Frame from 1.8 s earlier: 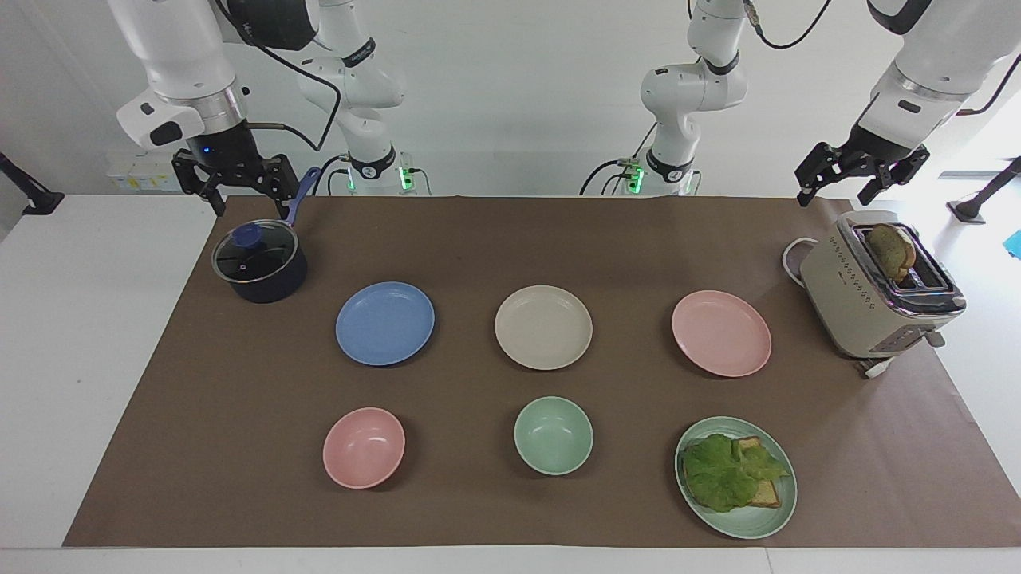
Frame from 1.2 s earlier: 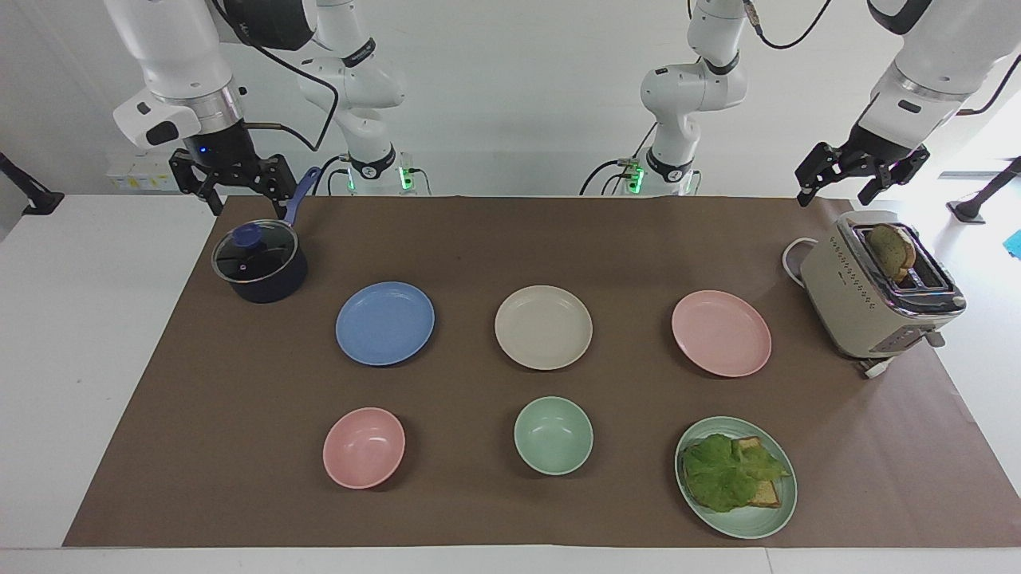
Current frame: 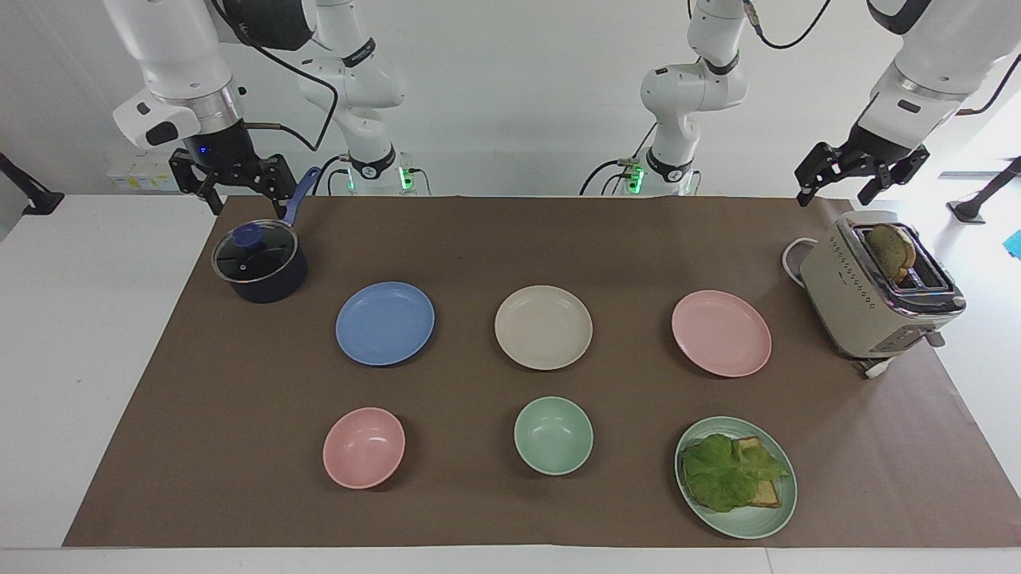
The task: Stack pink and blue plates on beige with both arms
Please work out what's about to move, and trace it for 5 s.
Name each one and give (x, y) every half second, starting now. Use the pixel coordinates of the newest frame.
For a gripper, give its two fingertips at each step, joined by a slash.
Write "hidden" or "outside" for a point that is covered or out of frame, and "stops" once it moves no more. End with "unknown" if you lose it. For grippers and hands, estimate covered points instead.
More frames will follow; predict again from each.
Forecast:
pink plate: (721, 333) (721, 333) (721, 333) (721, 333) (721, 333) (721, 333) (721, 333) (717, 335) (715, 312) (645, 300) (582, 307)
robot's left gripper: (805, 201)/(862, 199) (805, 201)/(862, 199) (801, 201)/(858, 198) (800, 200)/(857, 198) (778, 266)/(827, 262) (754, 311)/(796, 306) (742, 327)/(774, 316) (754, 322)/(756, 321) (767, 289)/(769, 288) (694, 287)/(696, 287) (624, 294)/(626, 294)

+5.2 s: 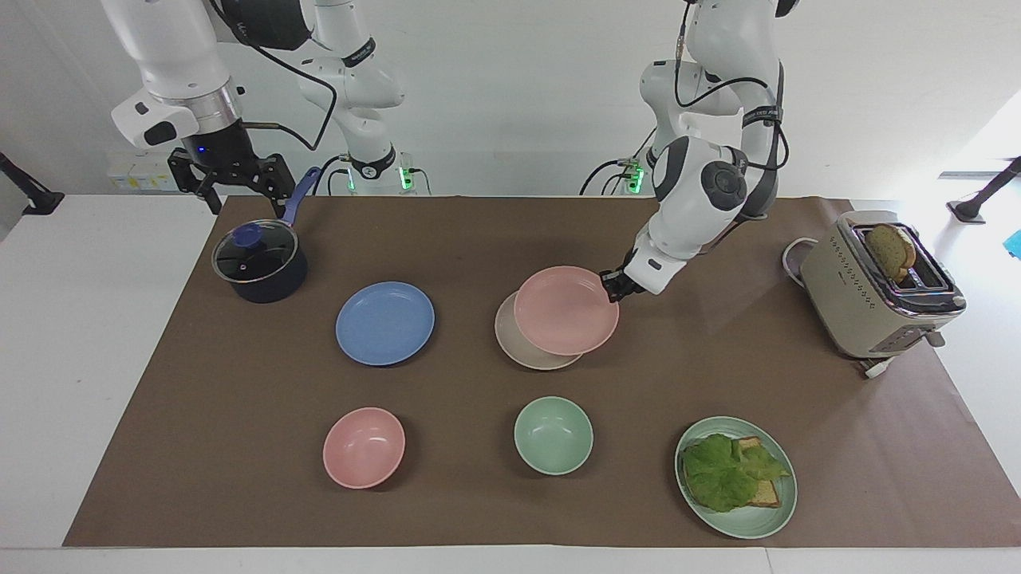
pink plate: (566, 311) (550, 316) (544, 325) stops
blue plate: (385, 322) (385, 322) (385, 322) (385, 322) (385, 322) (385, 322) (385, 322) (385, 322) (385, 328) (398, 322) (463, 311)
robot's left gripper: (613, 300)/(614, 300) (594, 310)/(596, 310) (584, 310)/(603, 309) (615, 314)/(655, 310) (746, 283)/(794, 279) (796, 250)/(852, 250) (800, 229)/(858, 230) stops
robot's right gripper: (219, 210)/(278, 214) (219, 210)/(278, 214) (220, 210)/(279, 214) (223, 212)/(281, 217) (266, 257)/(318, 258) (295, 293)/(342, 293) (309, 318)/(352, 319) (327, 332)/(354, 333) (339, 332)/(343, 333) (345, 321)/(347, 321) (405, 309)/(407, 309)

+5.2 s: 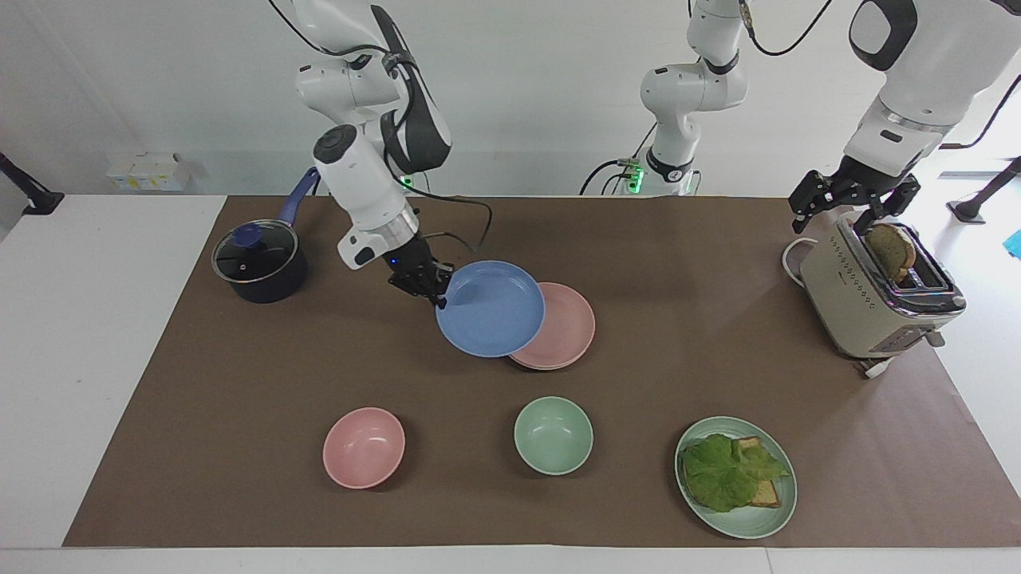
blue plate: (490, 308) (536, 310) (545, 318) stops
robot's right gripper: (439, 306)/(441, 306) (487, 311)/(489, 311) (498, 316)/(500, 316) (496, 316)/(500, 316) (482, 317)/(515, 315) (397, 297)/(439, 299) (285, 255)/(332, 262) (228, 193)/(282, 203) (240, 200)/(297, 208) stops

